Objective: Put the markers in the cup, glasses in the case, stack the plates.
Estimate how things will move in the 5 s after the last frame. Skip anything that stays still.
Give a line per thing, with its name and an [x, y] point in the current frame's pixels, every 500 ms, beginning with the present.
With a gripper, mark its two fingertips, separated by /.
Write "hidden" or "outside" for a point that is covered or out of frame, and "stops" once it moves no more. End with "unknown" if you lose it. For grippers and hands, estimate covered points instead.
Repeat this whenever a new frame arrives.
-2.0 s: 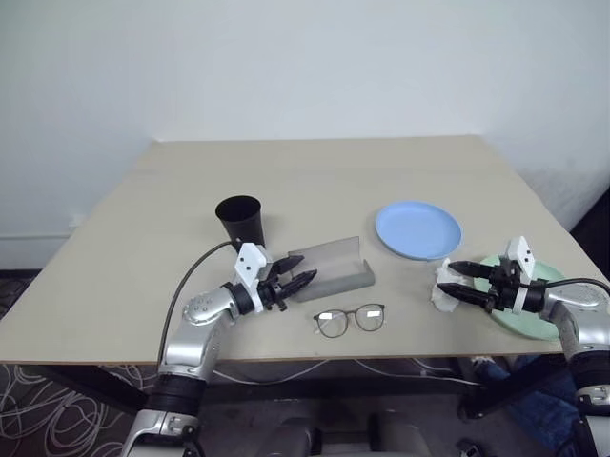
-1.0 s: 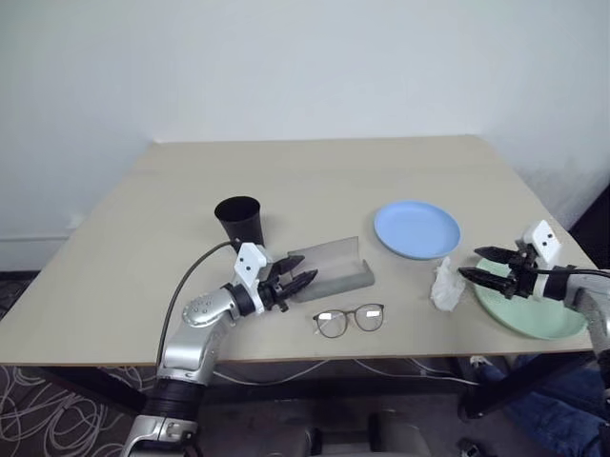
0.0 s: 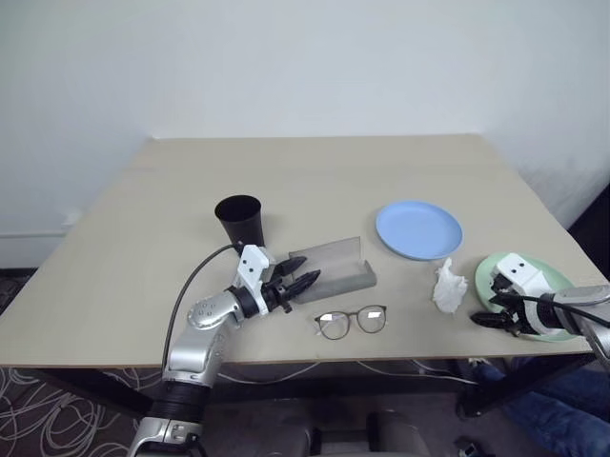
green plate: [529, 296] [523, 283] [515, 262] [492, 243] [482, 241] [472, 240] [466, 220] [442, 207] [418, 220] [411, 225] [411, 226]
right gripper: [489, 300]/[470, 317] [486, 291]/[477, 300] [480, 257]/[475, 264] [462, 233]/[455, 241] [451, 230]/[440, 240] [439, 227]/[426, 239] [434, 227]/[428, 236] [420, 228]/[416, 235] [405, 239]/[400, 245] [398, 235]/[391, 251] [432, 232]/[423, 250]

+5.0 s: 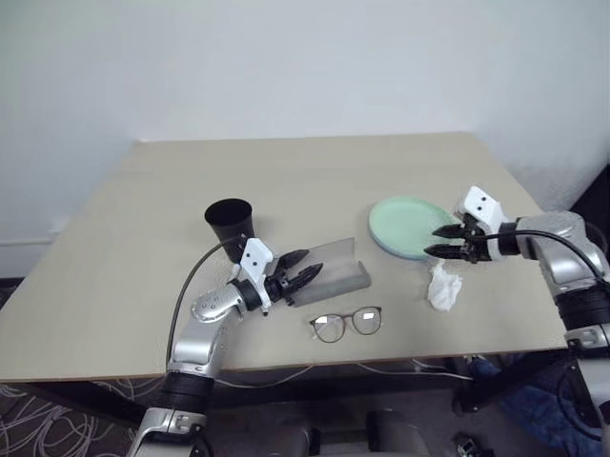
crumpled white tissue: [444, 286] [442, 285] [443, 283] [432, 240] [418, 225] [414, 222] stops
dark-framed glasses: [347, 323] [347, 323] [347, 323] [347, 323] [347, 323] [347, 323] [347, 323] [347, 323] [347, 323] [350, 320] [351, 301]
left gripper: [309, 250]/[323, 264] [314, 249]/[327, 263] [313, 249]/[327, 263] [314, 250]/[328, 264] [321, 254]/[334, 269] [327, 268]/[337, 284] [335, 282]/[340, 300] [342, 297]/[343, 316] [350, 306]/[349, 322] [353, 311]/[353, 315] [354, 294]/[354, 298]
right gripper: [432, 232]/[423, 250] [445, 264]/[436, 277] [441, 275]/[436, 283] [433, 228]/[427, 233] [422, 210]/[414, 219] [415, 221]/[405, 240] [404, 244]/[398, 269] [392, 268]/[390, 299] [389, 273]/[386, 304] stops

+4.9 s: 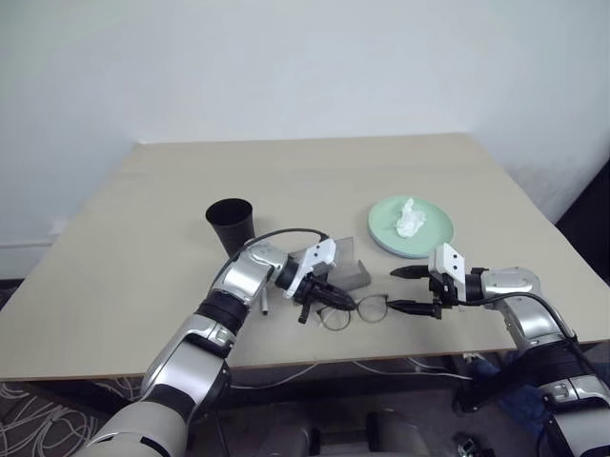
dark-framed glasses: [353, 311] [344, 262] [331, 256] [326, 270] [324, 275] [324, 277] [324, 277] [324, 277] hidden hidden hidden
left gripper: [356, 304]/[356, 308] [347, 257]/[347, 261] [335, 253]/[335, 256] [329, 267]/[329, 271] [328, 274]/[329, 277] [322, 267]/[325, 275] [317, 255]/[320, 261] [313, 243]/[315, 247] [309, 243]/[311, 246] [303, 243]/[305, 246] [283, 249]/[292, 251]
right gripper: [390, 273]/[386, 304] [393, 264]/[388, 294] [393, 264]/[388, 293] [391, 269]/[387, 298] [390, 270]/[386, 299] [391, 268]/[386, 297] [393, 261]/[388, 291] [396, 255]/[389, 284] stops

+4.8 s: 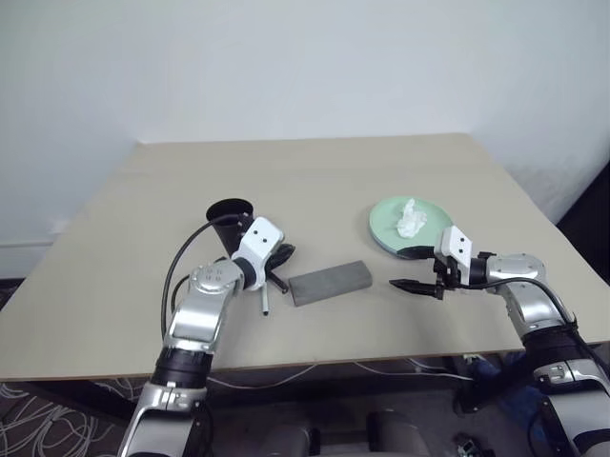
black-capped marker: [263, 291] [263, 291] [263, 291] [261, 291] [260, 288] hidden hidden hidden hidden [234, 238] [234, 238]
left gripper: [292, 246]/[295, 248] [271, 255]/[286, 257] [250, 265]/[277, 267] [247, 270]/[270, 271] [261, 268]/[266, 268] [249, 224]/[262, 227] [237, 179]/[258, 186] [230, 143]/[257, 151] [223, 161]/[247, 169] [194, 221]/[217, 228] [196, 268]/[218, 272]
right gripper: [396, 252]/[389, 282] [394, 253]/[387, 282] [392, 253]/[385, 283] [391, 253]/[384, 282] [393, 253]/[385, 282] [393, 251]/[384, 279] [393, 249]/[384, 277] [392, 247]/[383, 275] [388, 248]/[380, 276] [382, 249]/[375, 277] [381, 251]/[375, 280]

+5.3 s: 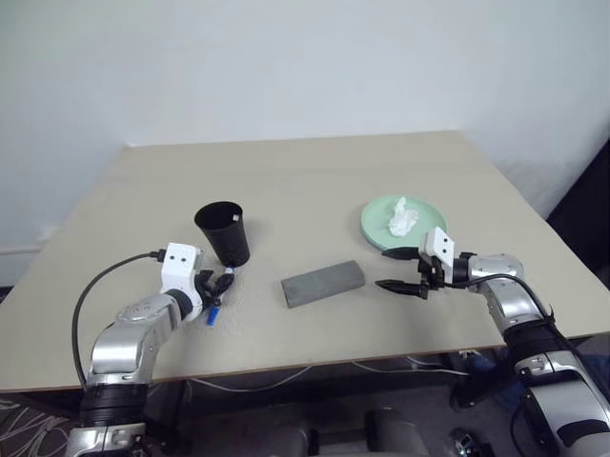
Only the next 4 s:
blue-capped marker: [220, 295] [217, 294] [217, 304] [264, 273] [227, 166] [226, 178] [228, 232] hidden [228, 232]
left gripper: [213, 270]/[234, 274] [220, 277]/[228, 279] [227, 286]/[234, 288] [281, 255]/[290, 260] [228, 141]/[239, 144] [227, 152]/[238, 155] [220, 143]/[247, 152] [238, 192]/[260, 201] [248, 247]/[267, 257]
right gripper: [381, 253]/[375, 282] [381, 251]/[375, 280] [382, 251]/[375, 280] [382, 250]/[376, 279] [380, 248]/[373, 276] [384, 242]/[376, 270] [384, 242]/[376, 271] [400, 244]/[390, 270] [420, 248]/[407, 270]

